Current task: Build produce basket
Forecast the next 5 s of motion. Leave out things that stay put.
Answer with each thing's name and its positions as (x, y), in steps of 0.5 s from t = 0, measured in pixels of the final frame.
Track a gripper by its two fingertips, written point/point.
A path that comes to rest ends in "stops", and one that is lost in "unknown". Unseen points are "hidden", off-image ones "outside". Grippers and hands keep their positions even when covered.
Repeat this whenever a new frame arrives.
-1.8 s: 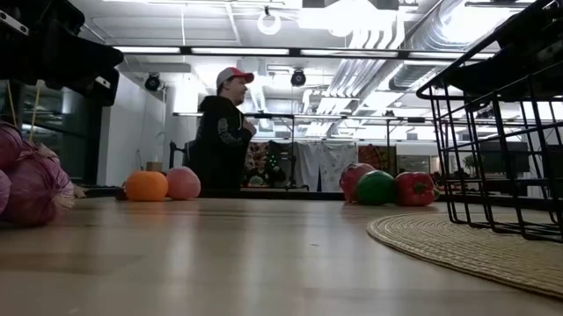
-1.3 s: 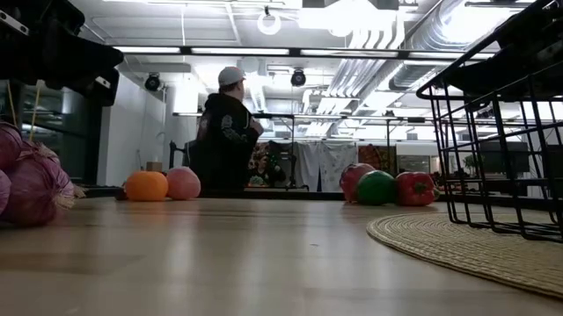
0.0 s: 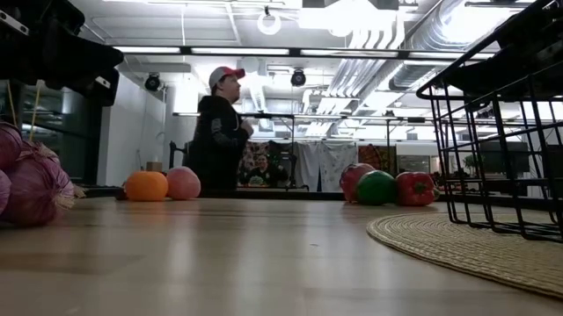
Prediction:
robot's left gripper: (129, 61)/(129, 61) (129, 61)/(129, 61) (129, 61)/(129, 61) (129, 61)/(129, 61) (129, 61)/(129, 61) (129, 61)/(129, 61) (129, 61)/(129, 61) (129, 61)/(129, 61) (129, 61)/(129, 61) (140, 60)/(140, 60) (148, 25)/(148, 25)
robot's right gripper: (442, 80)/(442, 80) (442, 80)/(442, 80) (442, 80)/(442, 80) (442, 80)/(442, 80) (442, 80)/(442, 80) (442, 80)/(442, 80) (442, 80)/(442, 80) (442, 80)/(442, 80) (456, 2)/(456, 2) outside outside

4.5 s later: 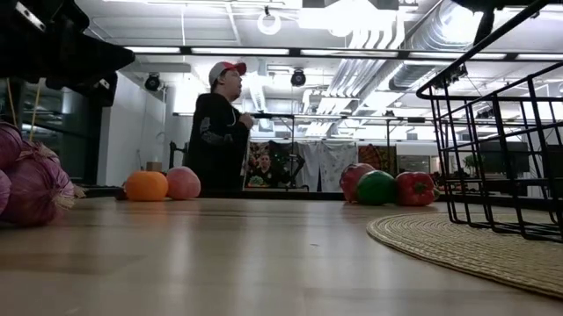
robot's left gripper: (140, 60)/(140, 60) (148, 25)/(148, 25) (170, 20)/(170, 14) (171, 35)/(174, 11) (171, 33)/(174, 8) (170, 34)/(174, 10) stops
robot's right gripper: outside outside (408, 12)/(409, 15) (384, 41)/(396, 66) (405, 83)/(425, 90) (436, 117)/(463, 121) (408, 153)/(436, 161) (396, 176)/(423, 182) (400, 182)/(425, 186) (408, 148)/(425, 153) (406, 24)/(411, 44)

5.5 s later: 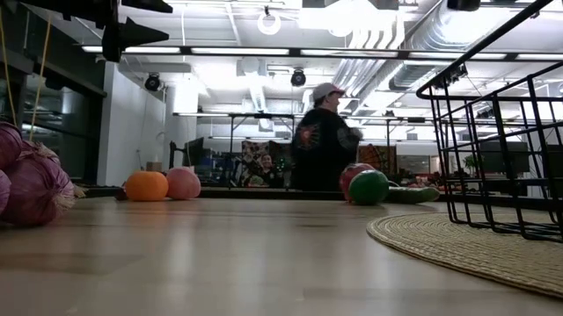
robot's left gripper: (169, 37)/(174, 14) (169, 37)/(174, 14) (169, 36)/(174, 14) (169, 36)/(174, 15) (169, 36)/(174, 15) (169, 36)/(174, 15) (169, 36)/(174, 15) (169, 36)/(174, 14) (169, 38)/(175, 18) (172, 45)/(179, 16) (176, 35)/(184, 4)
robot's right gripper: outside outside outside outside outside outside outside (447, 6)/(458, 35) outside/(423, 17) (405, 0)/(416, 26) (405, 57)/(427, 79)

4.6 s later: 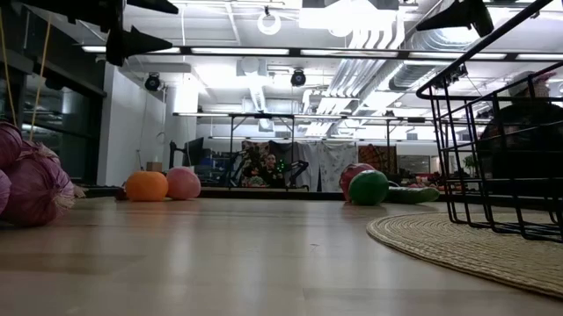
green lime: (369, 188) (369, 188) (369, 188) (369, 188) (369, 188) (369, 182) (371, 167) (372, 152) (370, 117) (364, 52) (359, 0)
robot's left gripper: (173, 45)/(180, 15) (178, 37)/(185, 6) (181, 52)/(193, 25) (191, 76)/(205, 54) (188, 79)/(203, 58) (188, 81)/(202, 60) (187, 81)/(202, 60) (188, 81)/(202, 59) (202, 59)/(208, 29) outside outside
robot's right gripper: (405, 1)/(417, 28) (404, 75)/(429, 94) (399, 112)/(427, 124) (388, 118)/(416, 131) (361, 133)/(385, 148) (352, 156)/(375, 171) (359, 178)/(383, 191) (374, 176)/(389, 182) (353, 47)/(361, 60) outside outside

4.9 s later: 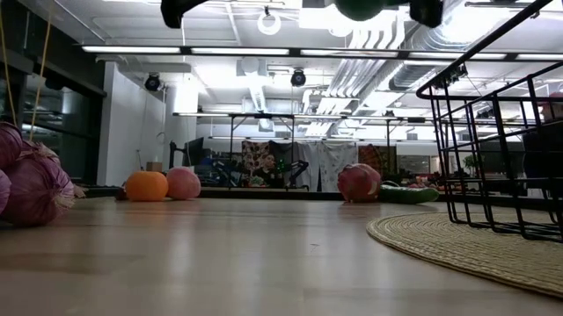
robot's left gripper: outside outside outside outside outside outside outside outside (217, 2)/outside (190, 67)/(213, 53) (143, 146)/(169, 149)
robot's right gripper: outside outside outside outside outside outside/(437, 5) outside/(365, 16) outside/(362, 7) stops

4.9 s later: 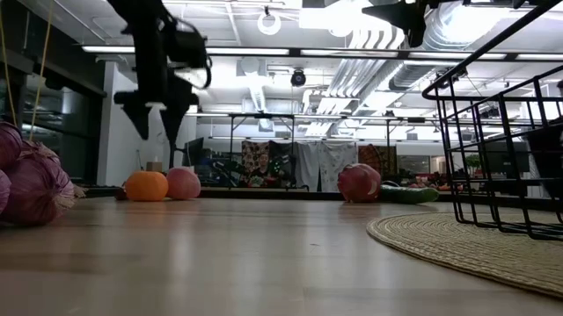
orange: (146, 186) (146, 186) (147, 186) (158, 165) (206, 85) (260, 41) (281, 44) (285, 44) (288, 38) (299, 24) (313, 16)
robot's left gripper: (145, 135)/(171, 139) (136, 167)/(164, 169) (132, 181)/(159, 185) (142, 173)/(161, 174) (200, 87)/(214, 74) (254, 54)/(261, 40) (278, 62)/(288, 45) (280, 60)/(287, 43) (285, 54)/(292, 36) (292, 40)/(301, 19) (312, 38)/(325, 12)
robot's right gripper: outside/(362, 10) outside/(363, 16) outside/(363, 16) outside/(362, 15) outside/(361, 17) (323, 16)/(329, 54) (311, 20)/(316, 59) (312, 30)/(318, 67) (311, 9)/(315, 60) (312, 1)/(315, 53) outside/(312, 39)

